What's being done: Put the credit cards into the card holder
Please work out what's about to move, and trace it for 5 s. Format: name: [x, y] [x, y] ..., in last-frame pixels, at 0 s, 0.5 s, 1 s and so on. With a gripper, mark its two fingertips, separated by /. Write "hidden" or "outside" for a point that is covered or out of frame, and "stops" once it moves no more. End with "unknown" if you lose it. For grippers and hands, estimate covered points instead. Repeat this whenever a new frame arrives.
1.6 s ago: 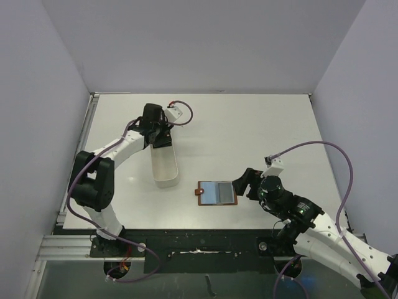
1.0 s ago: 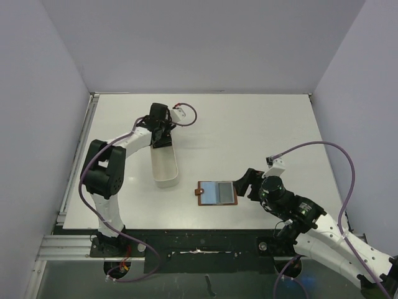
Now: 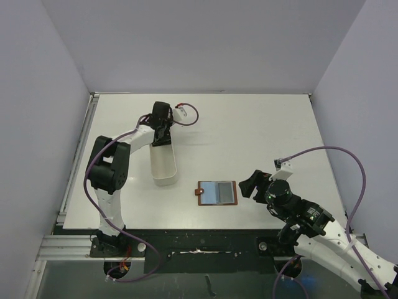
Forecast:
silver credit card: hidden hidden hidden [175, 128] [200, 161] [214, 179] [215, 189] [213, 192] stops
robot's left gripper: [154, 121]/[155, 123] [154, 124]/[154, 124] [155, 116]/[155, 116] [171, 128]/[171, 128] [199, 167]/[199, 167] [209, 184]/[209, 184] [211, 193]/[211, 193] [208, 196]/[208, 196] stops
robot's right gripper: [240, 183]/[255, 187] [241, 184]/[256, 187] [237, 182]/[252, 184] [236, 183]/[246, 185] [235, 188]/[241, 189] [234, 189]/[239, 190] [233, 192]/[237, 192] stops

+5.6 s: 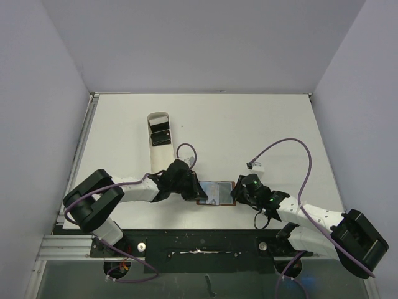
robot's left gripper: [208, 198]/[208, 198] [209, 197]/[209, 197] [208, 198]/[208, 198] [207, 197]/[207, 197] [208, 198]/[208, 198] [209, 199]/[209, 199] [210, 198]/[210, 198] [210, 202]/[210, 202] [210, 204]/[210, 204] stops

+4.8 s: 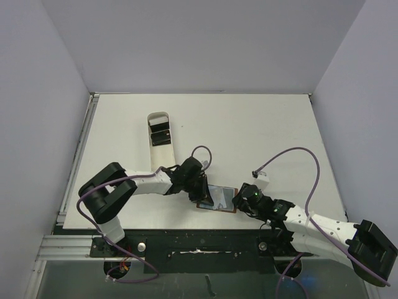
robot's left gripper: [213, 204]/[213, 204] [211, 206]/[211, 206] [210, 205]/[210, 205] [210, 204]/[211, 204] [207, 199]/[210, 198] [206, 197]/[211, 197] [209, 198]/[212, 198] [210, 199]/[211, 198] [206, 196]/[209, 195] [208, 198]/[211, 197] [210, 199]/[210, 199]
robot's right gripper: [233, 200]/[236, 200] [234, 200]/[237, 200] [235, 195]/[238, 195] [235, 193]/[237, 194] [235, 194]/[237, 195] [227, 193]/[229, 194] [223, 194]/[224, 194] [222, 194]/[224, 195] [224, 196]/[226, 197] [218, 197]/[220, 197] [216, 197]/[218, 198]

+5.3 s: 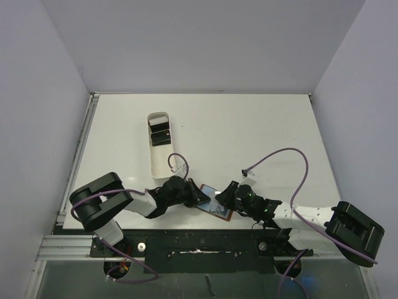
robot's left gripper: [210, 199]/[210, 199] [211, 199]/[211, 199] [212, 196]/[212, 196] [213, 192]/[213, 192] [211, 197]/[211, 197] [213, 196]/[213, 196] [213, 193]/[213, 193] [211, 192]/[214, 191] [212, 193]/[215, 192] [214, 192]/[215, 191] [216, 195]/[216, 195]
robot's right gripper: [216, 197]/[218, 198] [226, 204]/[229, 204] [231, 196]/[233, 197] [234, 190]/[239, 192] [230, 201]/[235, 204] [231, 201]/[234, 202] [227, 197]/[231, 198] [223, 195]/[225, 196] stops

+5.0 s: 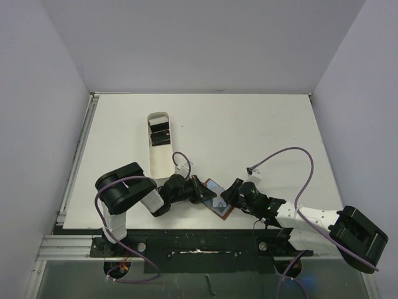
robot's right gripper: [222, 194]/[224, 196] [229, 198]/[232, 200] [229, 201]/[232, 204] [236, 191]/[238, 193] [234, 188]/[236, 190] [234, 188]/[236, 190] [234, 188]/[236, 190] [233, 189]/[235, 190] [236, 194]/[240, 196] [233, 198]/[236, 200] [232, 196]/[235, 197]

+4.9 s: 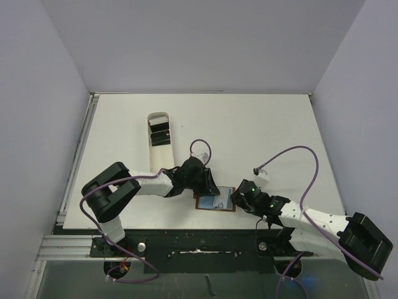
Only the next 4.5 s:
robot's left gripper: [217, 194]/[219, 193] [217, 192]/[221, 191] [214, 195]/[214, 195] [216, 196]/[216, 196] [217, 197]/[217, 197] [197, 166]/[204, 166] [157, 129]/[166, 134] [150, 117]/[157, 124] [153, 119]/[158, 126] [152, 119]/[157, 125]
robot's right gripper: [231, 196]/[234, 197] [234, 197]/[237, 198] [235, 199]/[238, 200] [233, 198]/[236, 199] [233, 197]/[237, 199] [238, 193]/[244, 195] stops

